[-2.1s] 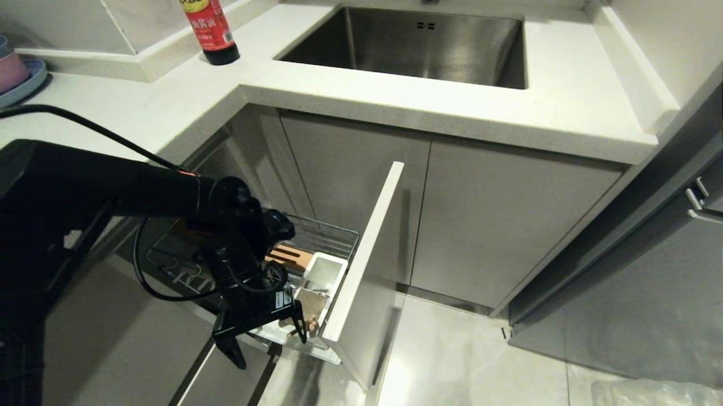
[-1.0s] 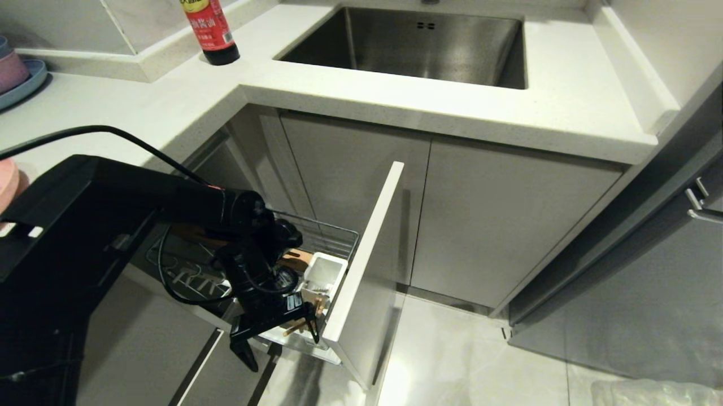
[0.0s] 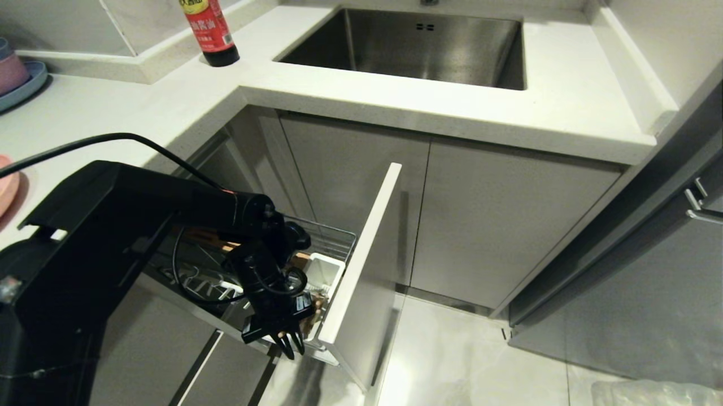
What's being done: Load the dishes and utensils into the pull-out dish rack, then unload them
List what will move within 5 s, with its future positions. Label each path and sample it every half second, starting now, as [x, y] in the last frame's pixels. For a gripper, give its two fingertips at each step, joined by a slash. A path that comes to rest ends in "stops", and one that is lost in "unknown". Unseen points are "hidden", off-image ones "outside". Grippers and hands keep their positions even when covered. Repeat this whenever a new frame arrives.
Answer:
wooden chopstick: [295, 323] [290, 319] [278, 311] [246, 297] [175, 274] [65, 135] hidden hidden hidden hidden hidden
robot's left gripper: [283, 359]/[289, 357] [284, 358]/[289, 355] [272, 341]/[277, 338] [246, 335]/[252, 331] [195, 345]/[202, 339] [7, 299]/[7, 294] outside outside outside outside outside

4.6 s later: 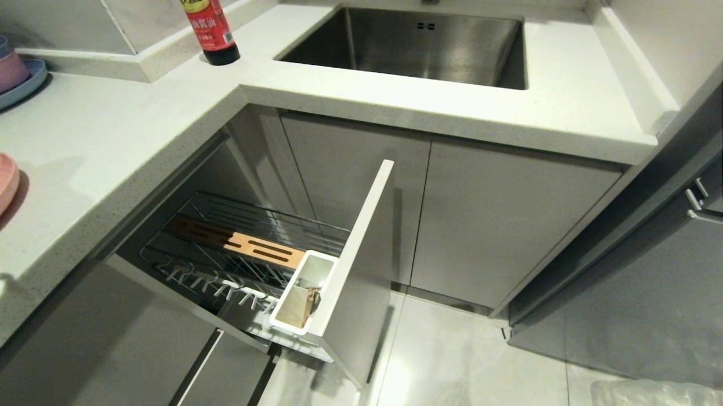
wooden chopstick: hidden hidden hidden hidden hidden hidden hidden hidden [10, 141] [71, 123] [100, 107]

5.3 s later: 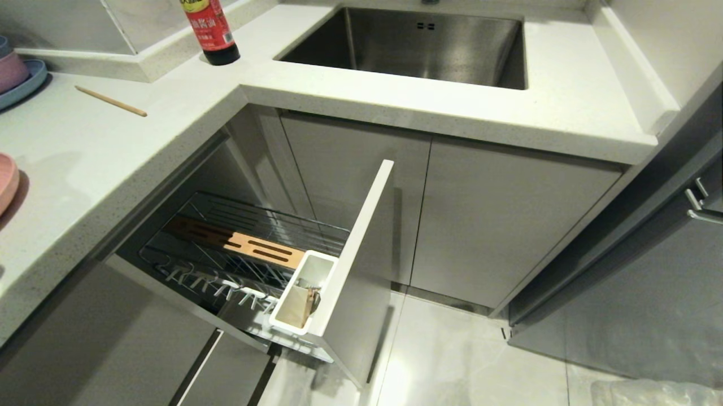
gray pull-out dish rack drawer: [291, 267] [291, 267] [291, 267] [291, 267] [291, 267] [283, 265] [263, 259] [234, 249] [218, 241] stops
robot's left gripper: outside outside [51, 51]/[52, 50] [291, 186]/[292, 186] [367, 282]/[369, 282] [347, 291]/[348, 291] [291, 270]/[292, 270] [204, 254]/[206, 254] [169, 252]/[171, 252] [168, 224]/[169, 224] outside

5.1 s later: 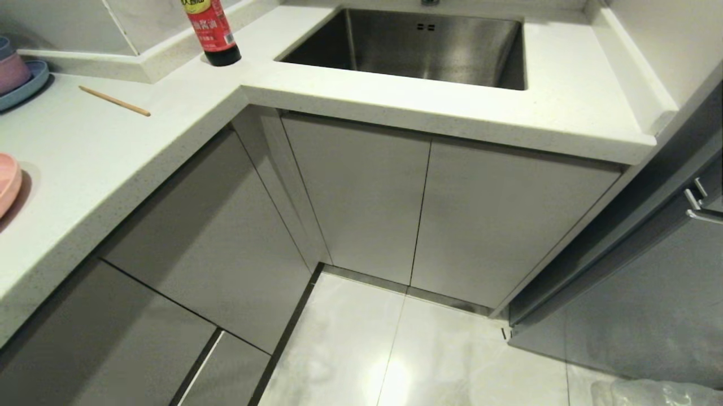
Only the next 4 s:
wooden chopstick: [114, 100] [114, 100] [114, 100] [114, 101] [119, 104] [144, 122] [172, 145] [195, 166] [209, 180]
gray pull-out dish rack drawer: [218, 238] [218, 238] [218, 238] [218, 238] [221, 240] [231, 250] [243, 265] [253, 279] [260, 291]

